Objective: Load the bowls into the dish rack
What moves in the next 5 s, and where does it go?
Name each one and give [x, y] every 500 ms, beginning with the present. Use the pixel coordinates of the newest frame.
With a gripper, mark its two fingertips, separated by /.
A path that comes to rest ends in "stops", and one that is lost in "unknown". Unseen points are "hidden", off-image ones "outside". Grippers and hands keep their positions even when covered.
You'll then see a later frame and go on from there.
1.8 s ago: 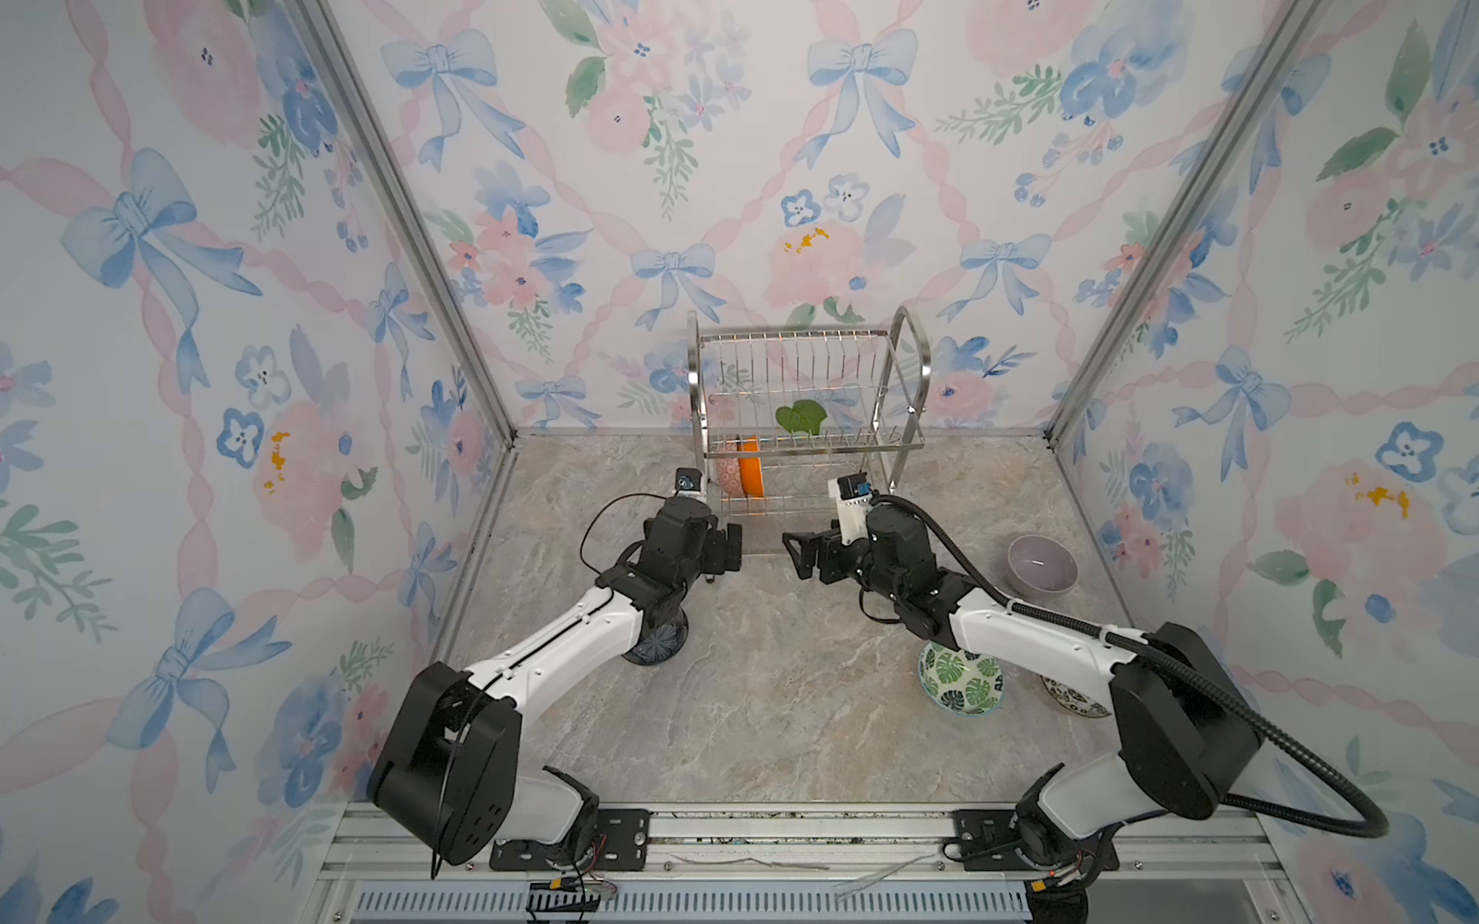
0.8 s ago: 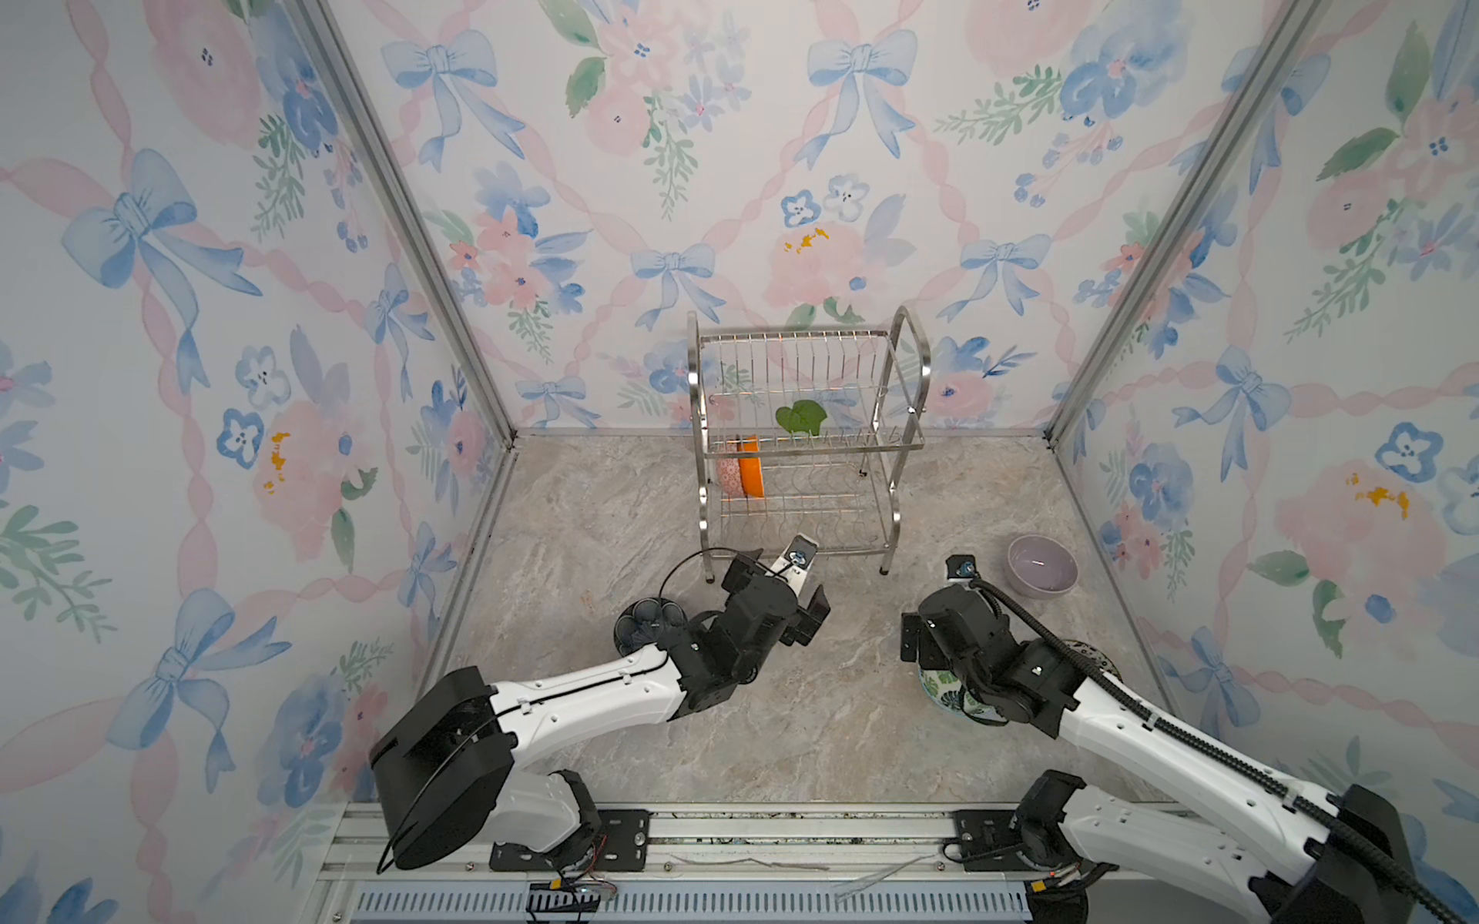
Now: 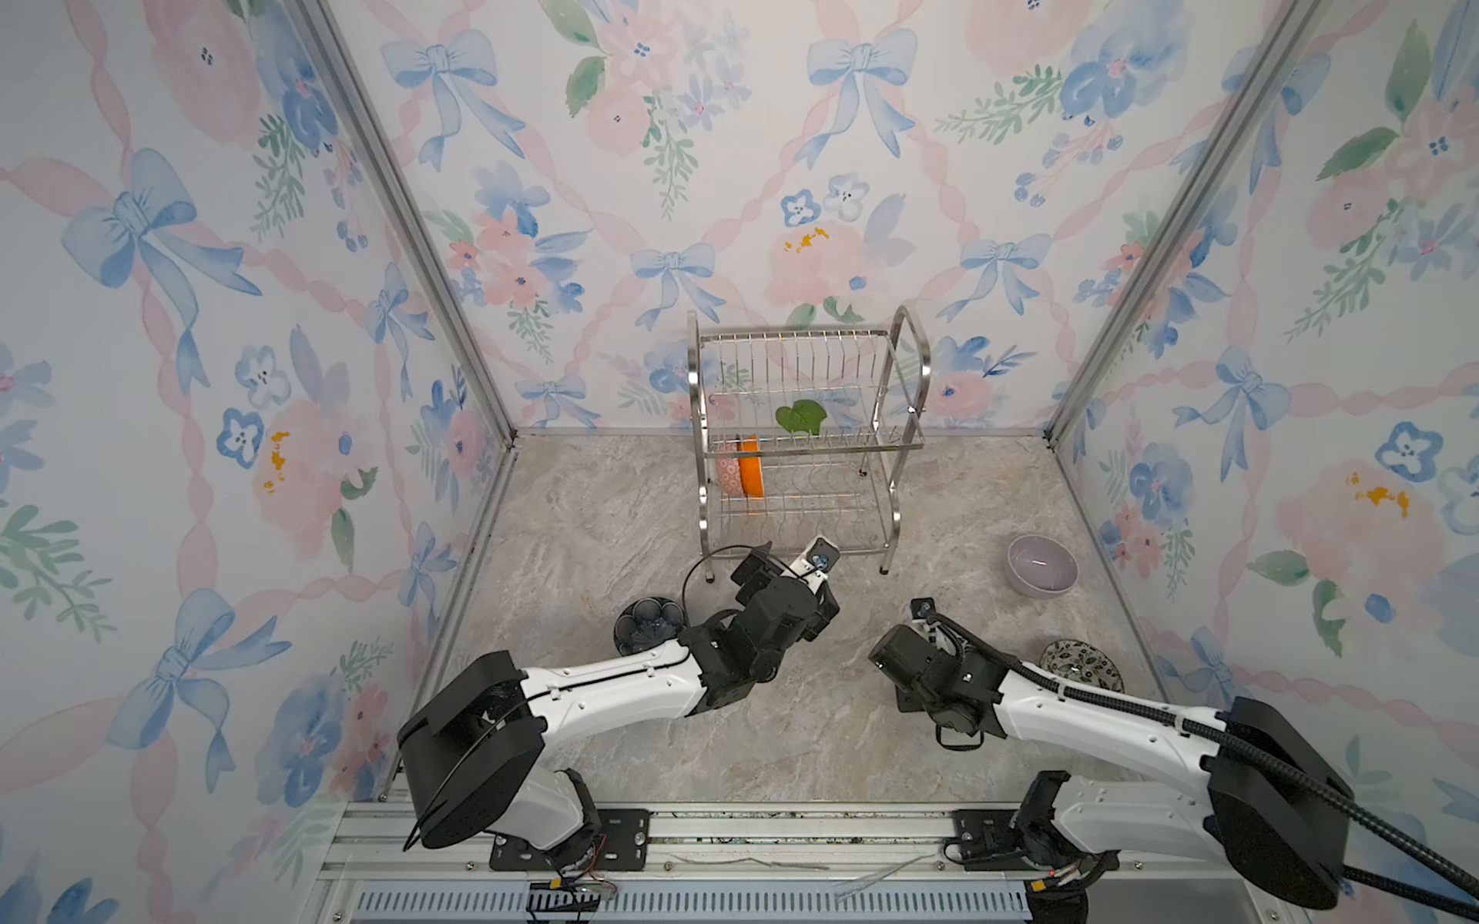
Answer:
green leaf-patterned bowl: hidden hidden hidden [862, 582] [841, 552] [820, 521] [803, 496] [783, 478] [770, 467] stops
robot's left gripper: [772, 545]/[824, 583] [759, 537]/[815, 569] [720, 532]/[781, 553] [657, 522]/[717, 518] [667, 530]/[717, 521] [683, 524]/[721, 518] [699, 523]/[710, 521] stops
robot's right gripper: [910, 674]/[935, 672] [922, 668]/[928, 667] [906, 661]/[911, 660] [837, 593]/[842, 592] [811, 544]/[814, 543] [799, 516]/[802, 516] [785, 492]/[788, 492] [779, 462]/[782, 462] [762, 445]/[764, 446] stops

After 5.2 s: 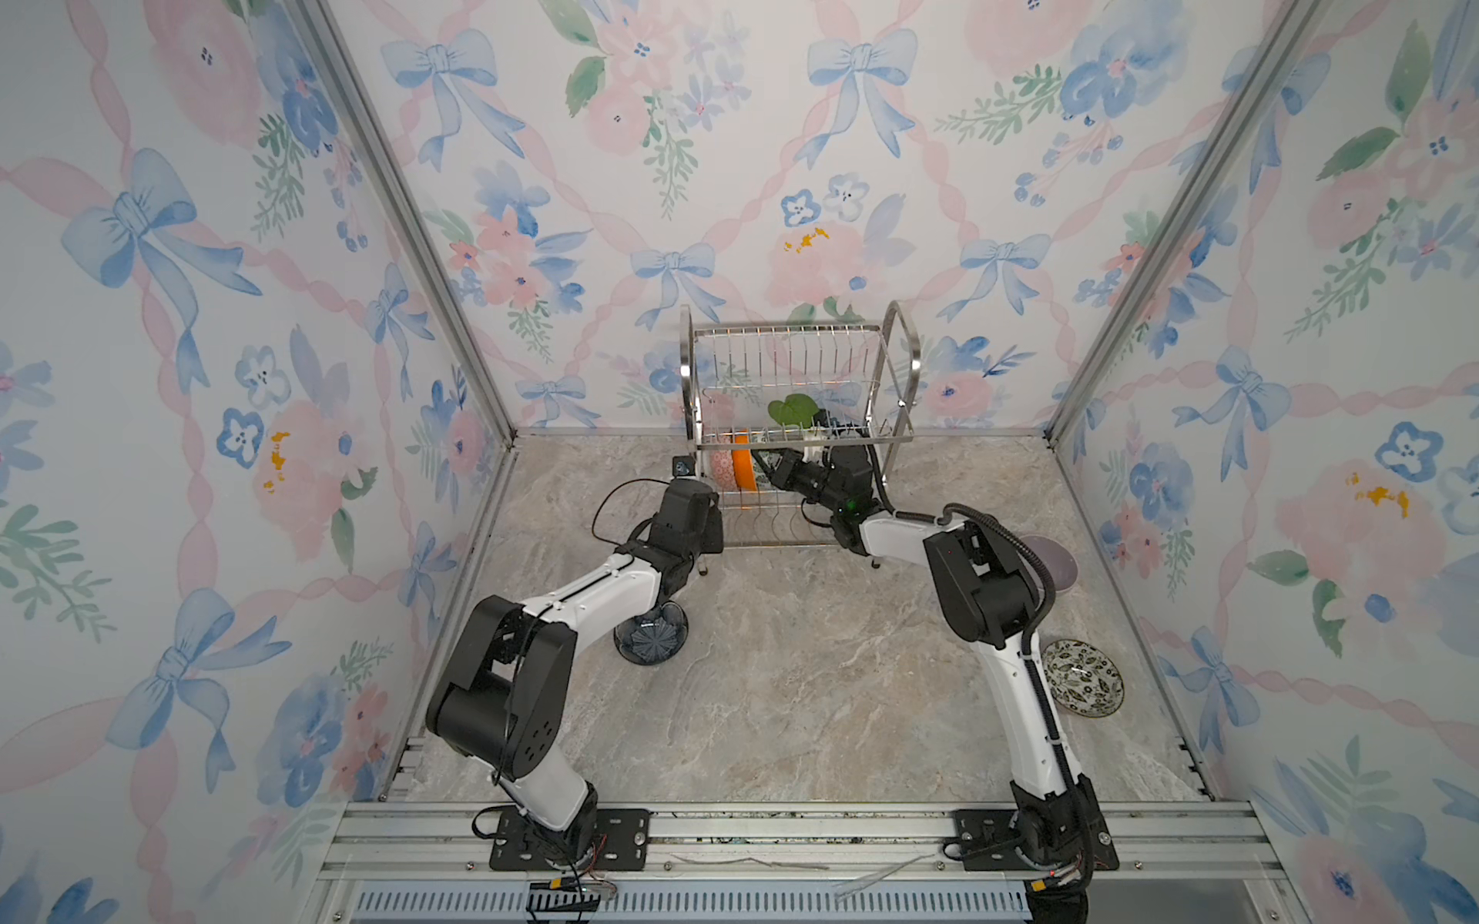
robot's left gripper: [698, 515]/[704, 515] [697, 515]/[704, 515] [694, 518]/[709, 518] [670, 511]/[726, 510] [665, 507]/[727, 507] [757, 527]/[817, 550] [825, 516]/[878, 555] [848, 507]/[893, 551] [879, 515]/[918, 566] [887, 526]/[924, 580] [885, 525]/[924, 579]
robot's right gripper: [753, 448]/[757, 449] [759, 452]/[770, 454] [772, 475]/[788, 478] [758, 494]/[791, 488] [787, 542]/[839, 523] [960, 542]/[1023, 557] [995, 538]/[1049, 567] [989, 534]/[1042, 557] [992, 549]/[1026, 563] [1001, 551]/[1014, 556] [1006, 553]/[1012, 555]

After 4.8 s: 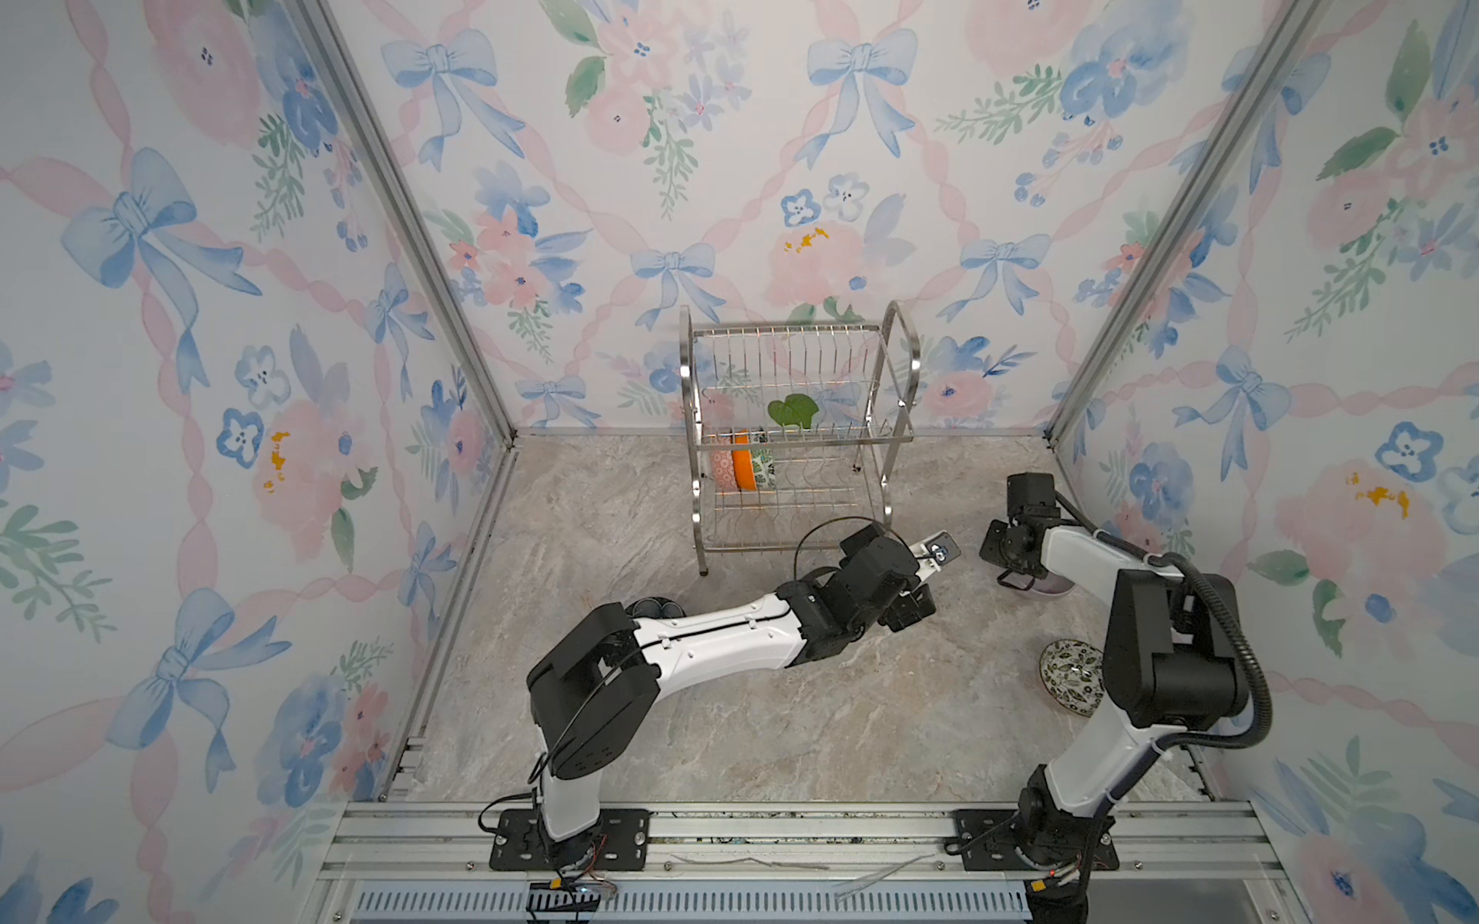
lavender bowl: [1038, 566] [1040, 566] hidden hidden [887, 552] [860, 529] [835, 510] [822, 495] [813, 478] [804, 463] [792, 459]
robot's left gripper: [887, 531]/[925, 585] [873, 521]/[915, 573] [825, 503]/[877, 543] [720, 493]/[781, 508] [653, 514]/[707, 506] [679, 515]/[714, 510] [686, 519]/[711, 517] [695, 516]/[701, 515] stops
robot's right gripper: [1006, 554]/[1011, 556] [1006, 552]/[1011, 554] [984, 530]/[989, 531] [922, 538]/[927, 538] [849, 555]/[853, 554] [817, 539]/[821, 539] [800, 516]/[803, 515] [793, 499]/[796, 499] [787, 474]/[790, 474] [782, 452]/[785, 454] [782, 438]/[784, 440]

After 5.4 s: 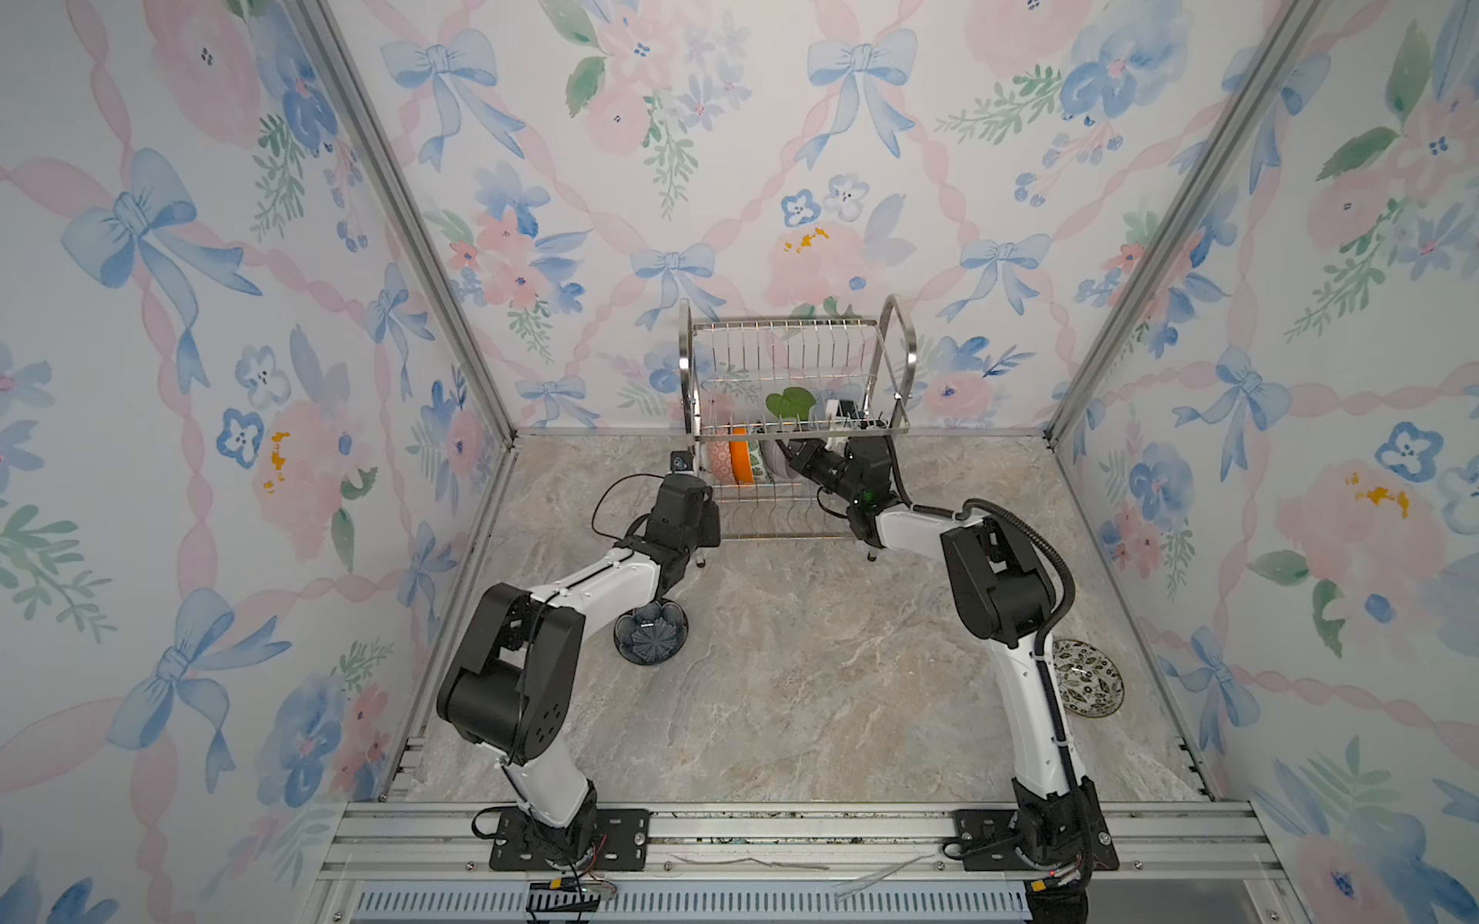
robot's right gripper: [778, 433]/[780, 434] [775, 432]/[777, 433] [781, 430]/[782, 432] [776, 427]/[777, 429] [766, 433]/[767, 433] [761, 433]/[762, 434] [759, 432]/[761, 434] [764, 445]/[768, 447] [775, 472]/[786, 473] [796, 467]/[812, 470] [785, 449]/[802, 455]

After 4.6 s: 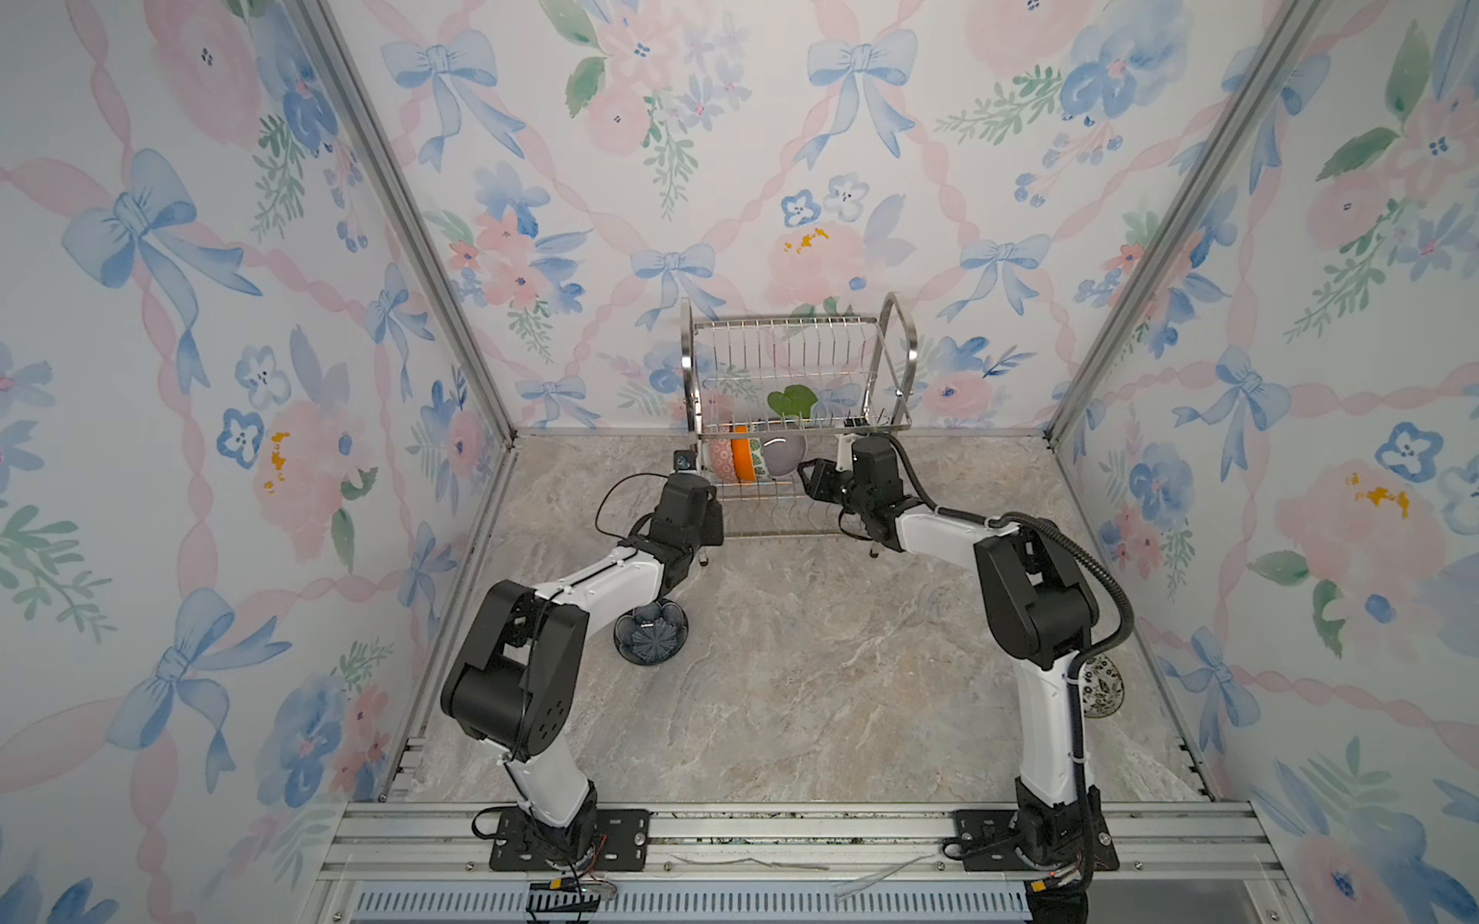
lavender bowl: [783, 453] [785, 454] [787, 455] [793, 460] [798, 473] [802, 495] [810, 557] [818, 612] [820, 626] stops
robot's left gripper: [698, 508]/[705, 508] [698, 507]/[705, 507] [697, 507]/[704, 507] [697, 508]/[704, 508] [697, 508]/[703, 508] [694, 518]/[717, 519] [682, 507]/[738, 512] [692, 517]/[751, 526] [716, 534]/[773, 551] [713, 522]/[772, 538] [694, 519]/[753, 527]
robot's right gripper: [797, 466]/[813, 470] [787, 447]/[804, 454] [794, 459]/[803, 463] [814, 467]/[816, 468] [827, 483]/[829, 484] [834, 505]/[837, 506] [843, 553]/[845, 553] [854, 616]/[857, 615] [851, 616]/[856, 615] [840, 601]/[859, 597] [820, 599]/[874, 577]

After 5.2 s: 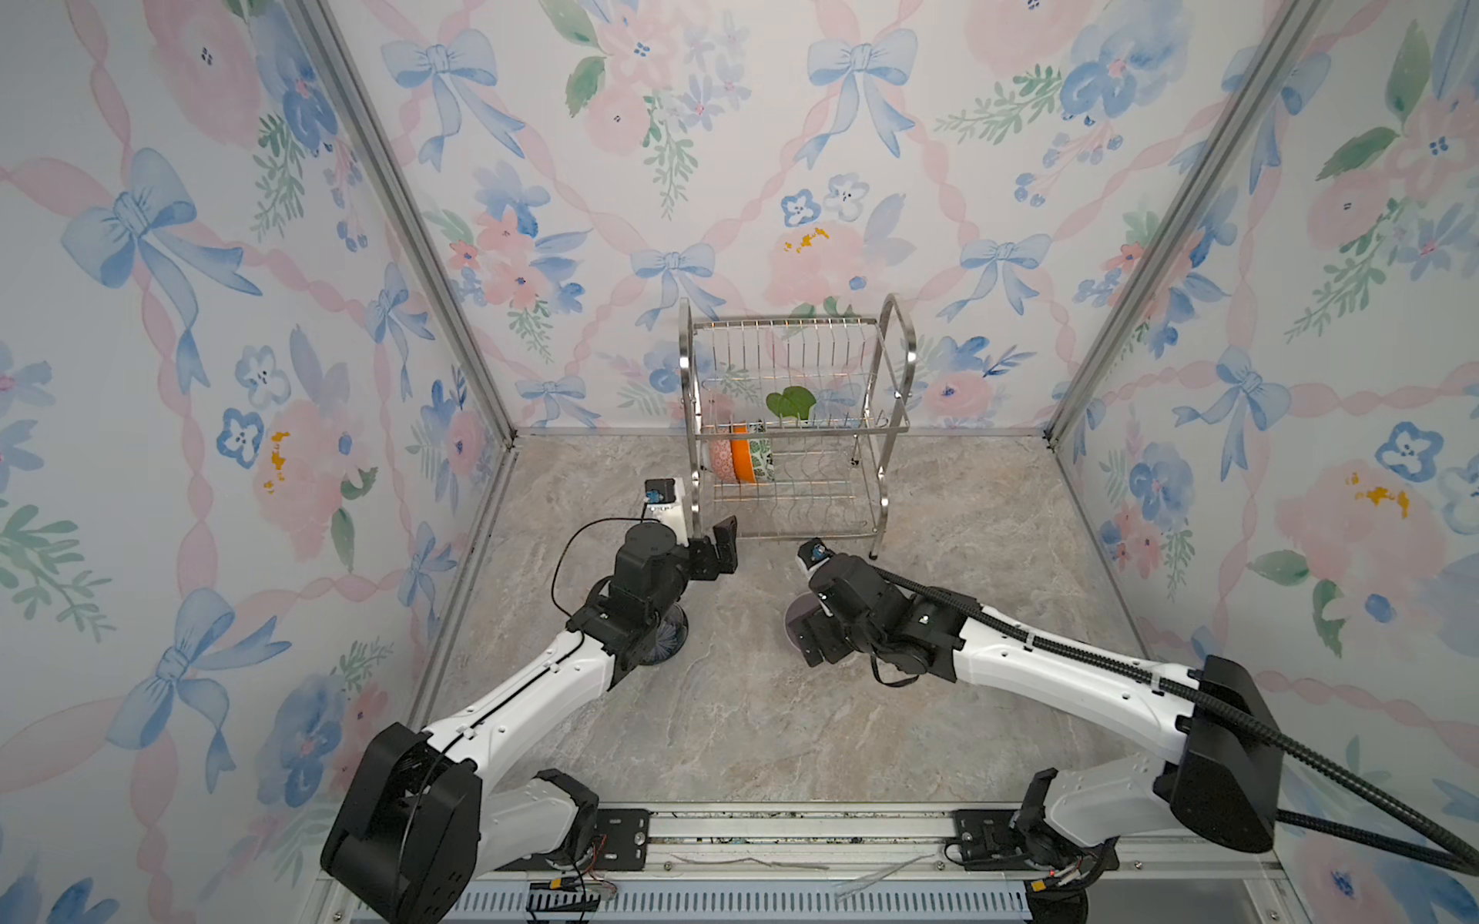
lavender bowl: [820, 626] hidden hidden [818, 577] [804, 518] [784, 494] [767, 494] [750, 496] [735, 497] stops
robot's left gripper: [680, 520]/[736, 521] [685, 527]/[739, 525] [680, 527]/[734, 525] [673, 530]/[726, 525] [670, 522]/[722, 513] [672, 517]/[714, 510] [685, 522]/[705, 520] stops
robot's right gripper: [796, 629]/[847, 596] [782, 659]/[807, 636] [788, 648]/[793, 644] [786, 622]/[789, 620] [773, 518]/[776, 518] [757, 493]/[759, 493] [750, 483]/[752, 484] [736, 485]/[738, 486] [723, 484]/[724, 485] [729, 481]/[730, 482] [737, 487]/[738, 487]

